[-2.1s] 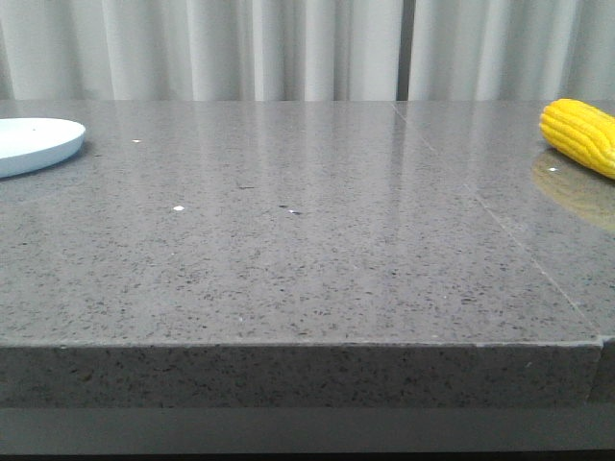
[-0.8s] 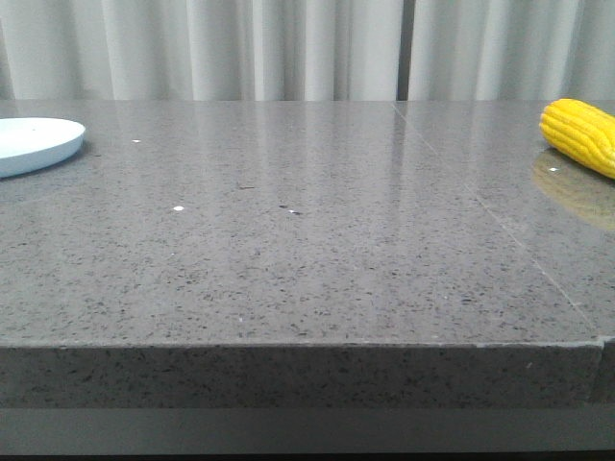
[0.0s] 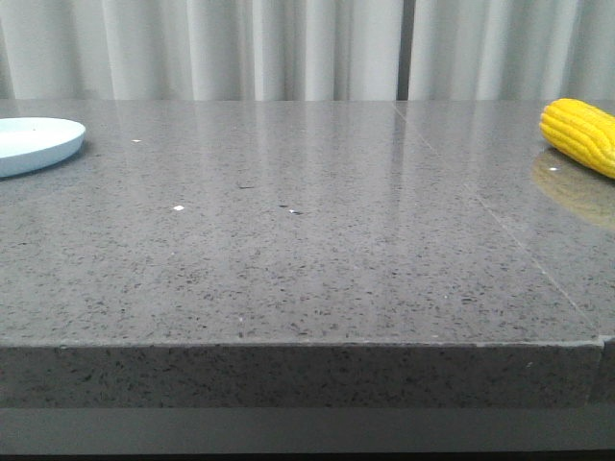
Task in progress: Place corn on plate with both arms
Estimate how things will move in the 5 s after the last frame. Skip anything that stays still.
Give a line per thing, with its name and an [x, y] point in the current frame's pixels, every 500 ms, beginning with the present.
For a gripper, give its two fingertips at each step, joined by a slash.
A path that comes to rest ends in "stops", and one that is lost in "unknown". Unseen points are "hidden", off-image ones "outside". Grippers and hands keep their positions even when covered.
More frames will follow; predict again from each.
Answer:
light blue plate: [33, 146] [33, 146] [33, 146] [32, 146] [32, 145] [32, 145] [37, 146] [53, 133] [99, 118] [224, 133] [281, 176]
robot's left gripper: outside outside outside outside outside outside outside outside outside [159, 69]/[160, 69] [191, 111]/[219, 102]

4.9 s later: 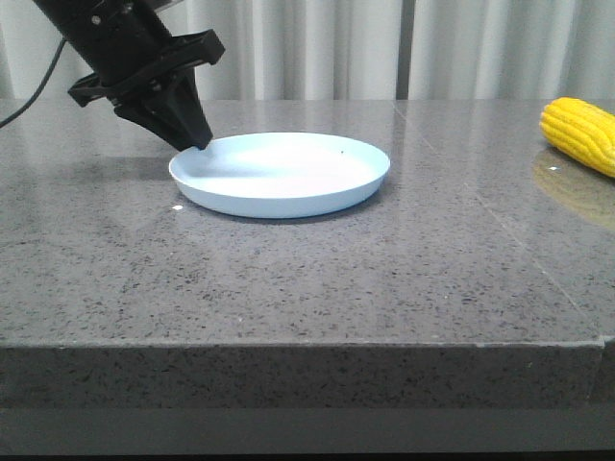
yellow corn cob: [585, 136] [585, 136] [585, 136] [585, 136] [585, 136] [585, 136] [585, 136] [584, 130] [564, 92] [469, 37] [351, 100]
robot's left gripper: [198, 109]/[210, 105] [158, 37]/[201, 34] outside outside outside stops
robot's right gripper: outside outside outside outside outside outside [576, 115]/outside [567, 153]/outside [553, 100]/[596, 99] [394, 22]/[438, 29] [286, 102]/[328, 114]

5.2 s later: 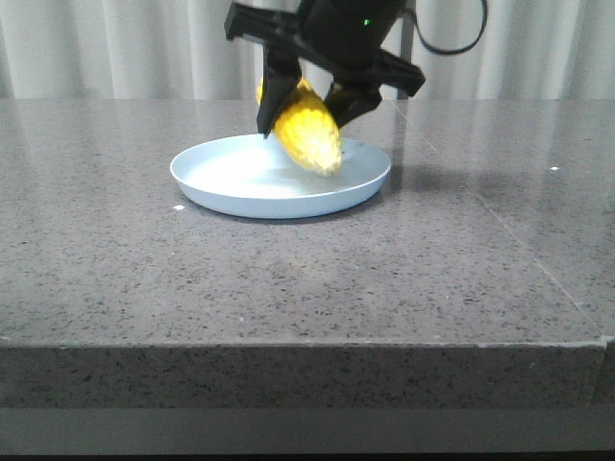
yellow corn cob: [302, 127] [282, 150] stops
robot's right gripper: [273, 131]/[318, 142] [270, 95]/[337, 107] outside outside outside outside outside stops

